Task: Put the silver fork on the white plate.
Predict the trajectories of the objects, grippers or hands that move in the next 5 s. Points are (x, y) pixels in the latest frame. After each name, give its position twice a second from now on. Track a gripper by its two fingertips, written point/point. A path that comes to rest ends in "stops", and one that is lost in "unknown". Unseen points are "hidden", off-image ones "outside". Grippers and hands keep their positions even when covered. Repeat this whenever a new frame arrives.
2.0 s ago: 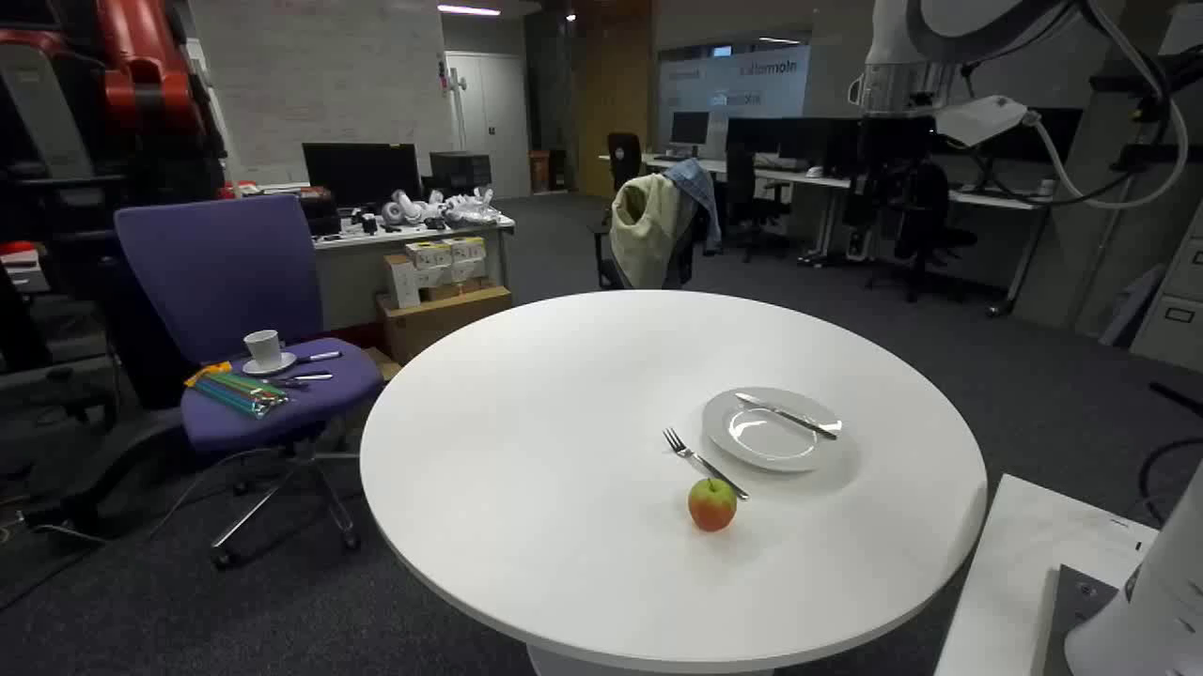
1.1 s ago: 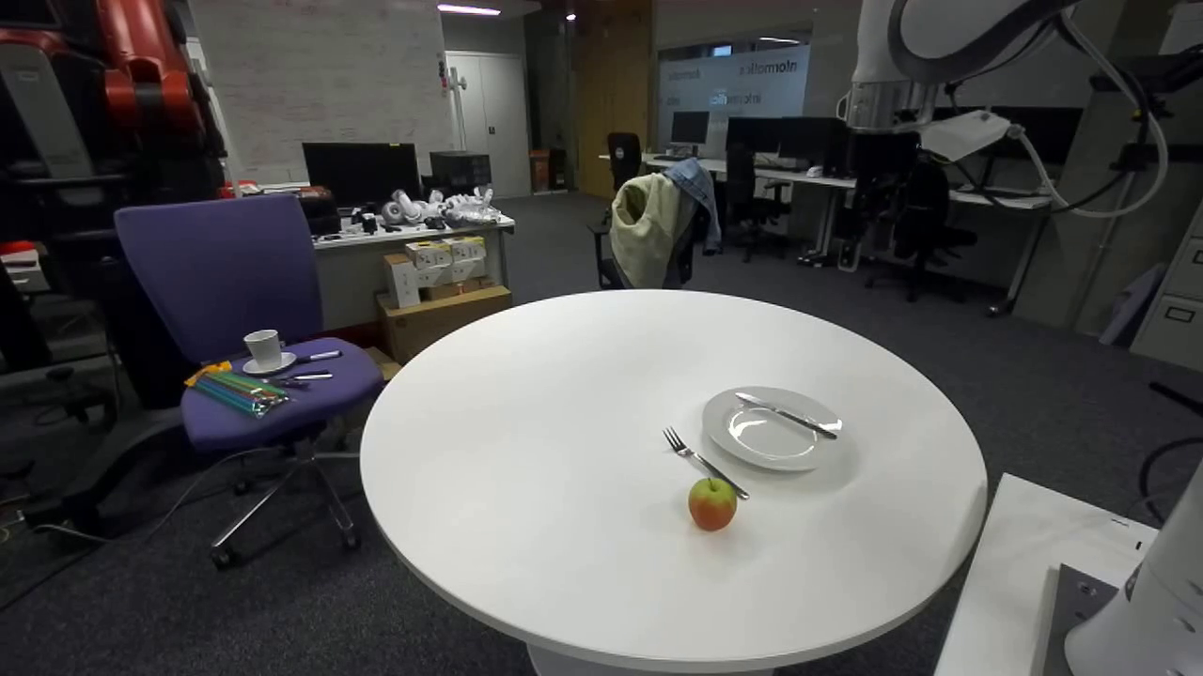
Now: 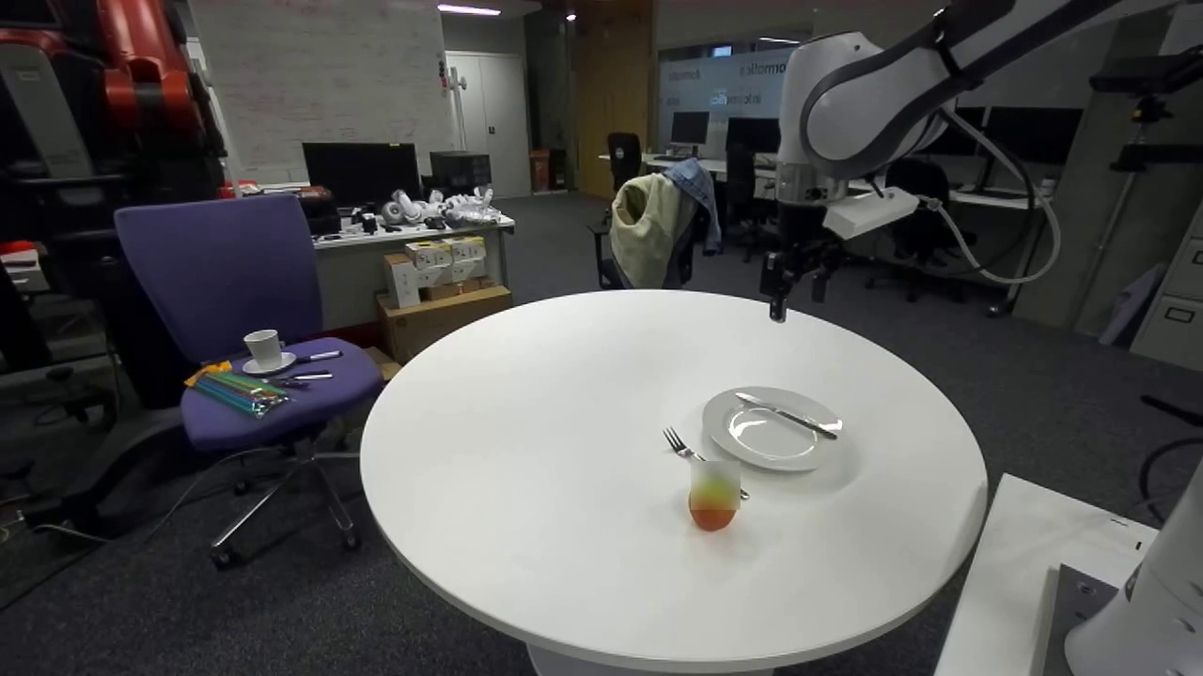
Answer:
gripper: (816, 302)/(779, 321) (812, 316)/(775, 335) (813, 319)/(777, 339) (804, 346)/(767, 368) (763, 368)/(729, 392) (740, 395)/(708, 420) (738, 399)/(704, 423) (739, 401)/(705, 425) (736, 424)/(709, 445) (721, 434)/(703, 448) (705, 443)/(688, 458)

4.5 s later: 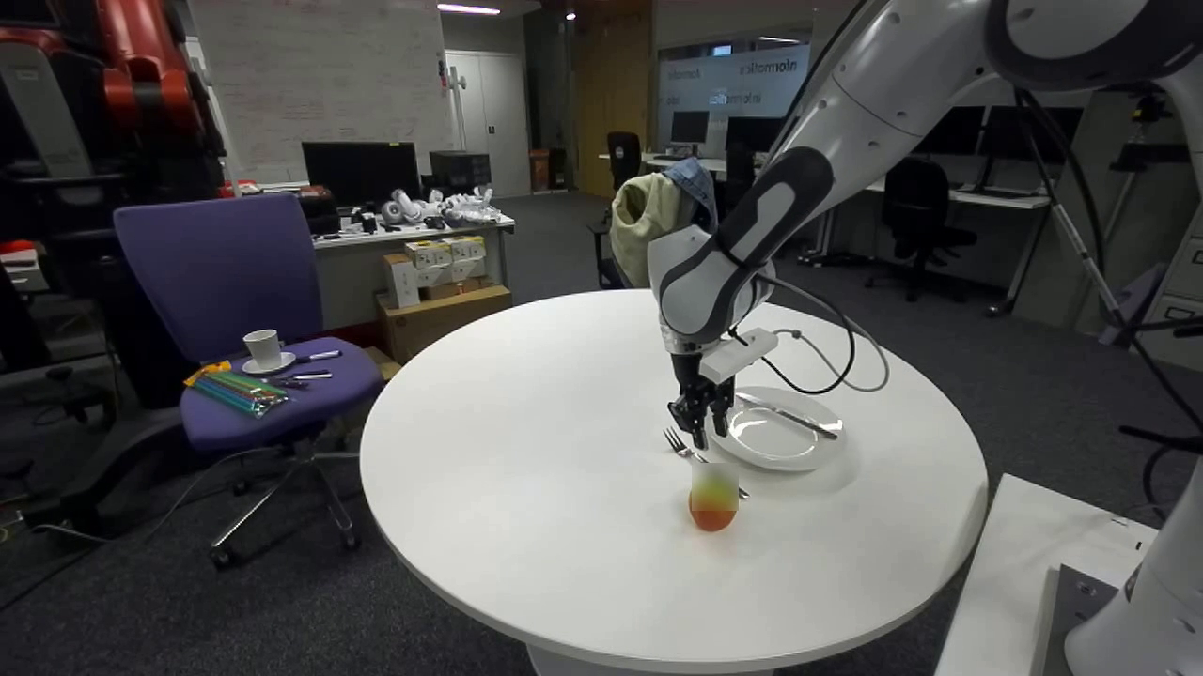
gripper: (722, 434)/(704, 448) (707, 442)/(689, 457) (698, 451)/(682, 464) (699, 452)/(683, 466) (703, 457)/(686, 471) (705, 456)/(687, 470) (710, 455)/(690, 470) (713, 453)/(691, 469) (712, 455)/(694, 468) (714, 458)/(695, 471) (706, 464)/(701, 468)

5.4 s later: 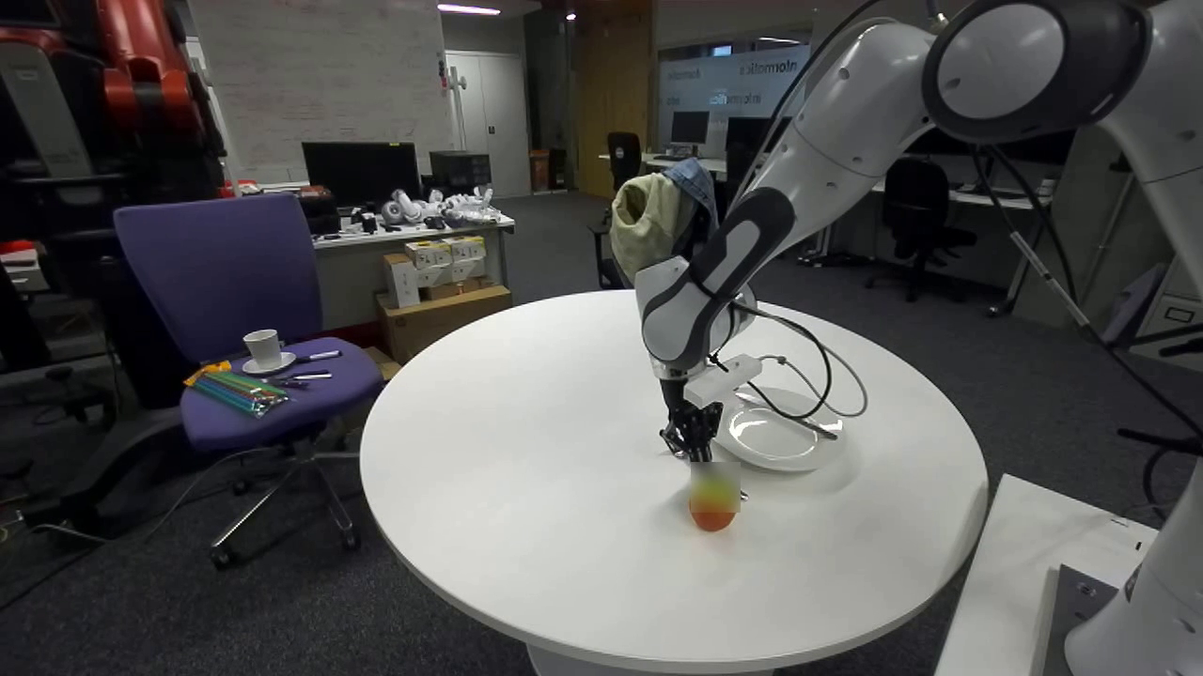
silver fork: (703, 464) (701, 460) (697, 451) (699, 443) (721, 438) (743, 433) (762, 427) (773, 421) stops
gripper: (706, 464)/(701, 468) (704, 461)/(699, 464) (699, 451)/(694, 455) (701, 443)/(696, 446) (718, 441)/(713, 444) (745, 437)/(741, 441) (766, 427)/(762, 431) (778, 421)/(773, 424) stops

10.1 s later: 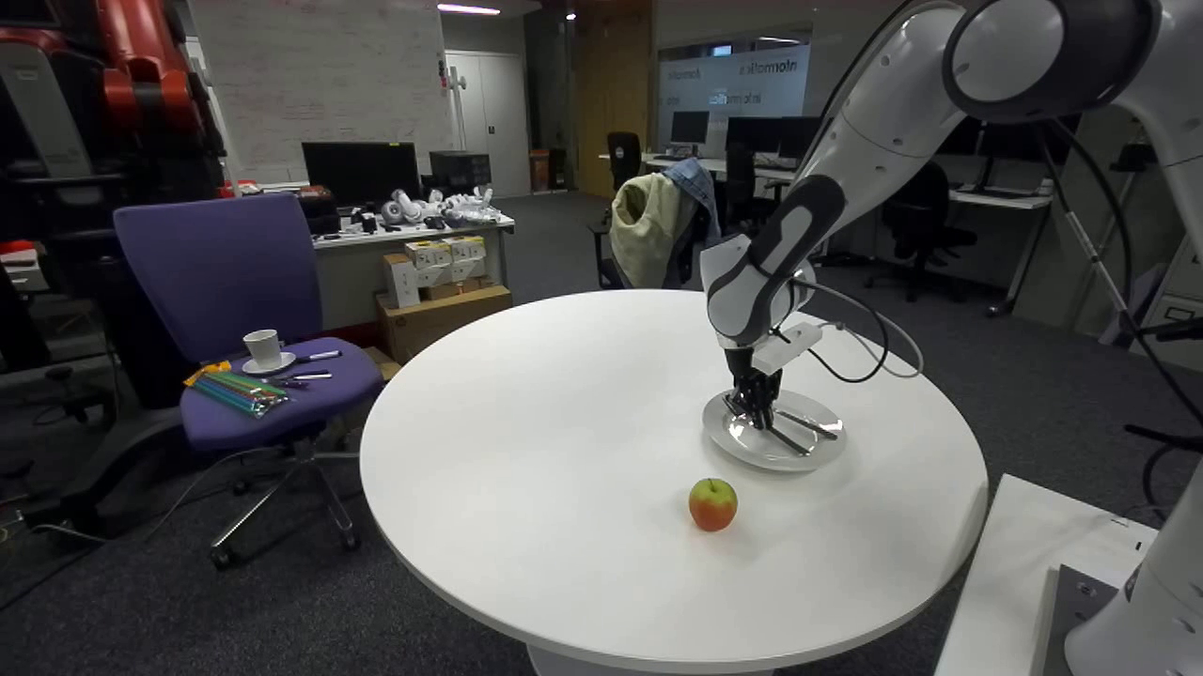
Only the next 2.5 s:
gripper: (768, 424)/(762, 428) (771, 420)/(757, 430) (771, 404)/(744, 425) (764, 389)/(735, 411) (758, 377)/(727, 398) (770, 380)/(735, 398)

